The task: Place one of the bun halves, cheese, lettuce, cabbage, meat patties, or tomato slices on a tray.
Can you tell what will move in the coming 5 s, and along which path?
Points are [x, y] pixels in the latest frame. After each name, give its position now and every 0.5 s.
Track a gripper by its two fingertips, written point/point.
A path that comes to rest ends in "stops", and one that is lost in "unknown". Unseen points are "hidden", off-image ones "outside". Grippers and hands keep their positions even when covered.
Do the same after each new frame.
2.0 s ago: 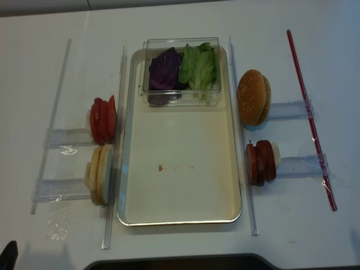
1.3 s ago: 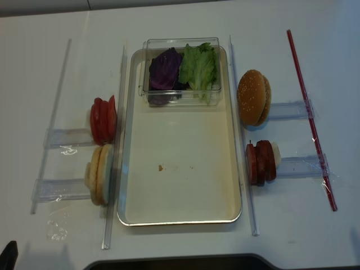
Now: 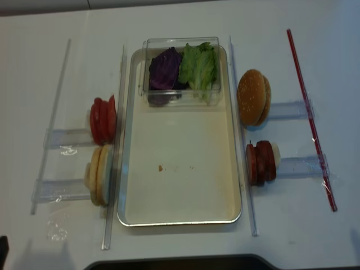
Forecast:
black left gripper: [4, 237]/[0, 237] outside [53, 183]/[25, 181] [73, 175]/[48, 173] [93, 167]/[72, 164] [113, 160]/[95, 156] [120, 165]/[101, 161] [119, 164]/[101, 161] [117, 167]/[99, 164] stops

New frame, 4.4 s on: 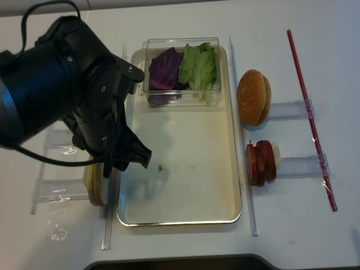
bun half with white cut face: [102, 176] [103, 176] [104, 176] [105, 177] [105, 177] [105, 177] [105, 177] [105, 177] [105, 176] [130, 163] [157, 149]
bun half with golden crust: [94, 177] [95, 177] [96, 178] [97, 178] [97, 178] [97, 178] [97, 178] [97, 178] [97, 178] [102, 178] [107, 177]
black left gripper: [116, 167]/[98, 164] [117, 168]/[99, 164] [118, 168]/[100, 165] [119, 169]/[101, 166] [117, 170]/[100, 167] [114, 171]/[100, 168] [111, 170]/[101, 169] [110, 170]/[101, 169] [109, 169]/[101, 168] [132, 158]/[124, 157] [157, 146]/[148, 145]

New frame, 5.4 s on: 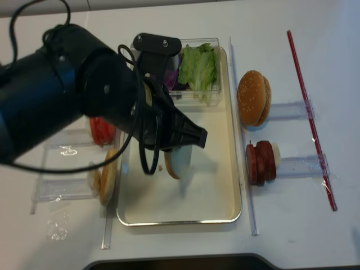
bun half with white cut face: [178, 151] [198, 151] [192, 154] [186, 154] [185, 155] [183, 157] [181, 157] stops
black left gripper: [178, 146]/[168, 147] [196, 146]/[188, 148] [190, 150]/[182, 151] [185, 149]/[176, 151] [182, 150]/[174, 152] [183, 154]/[170, 153] [180, 155]/[163, 153] [161, 137]/[143, 135] [137, 114]/[119, 111] [109, 108]/[91, 104] [73, 131]/[57, 128]

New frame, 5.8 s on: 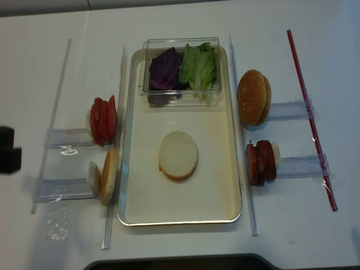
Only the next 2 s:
black left gripper: [12, 170]/[0, 168] [19, 196]/[0, 197] [22, 218]/[0, 221] [16, 228]/[0, 230] [10, 239]/[0, 239]

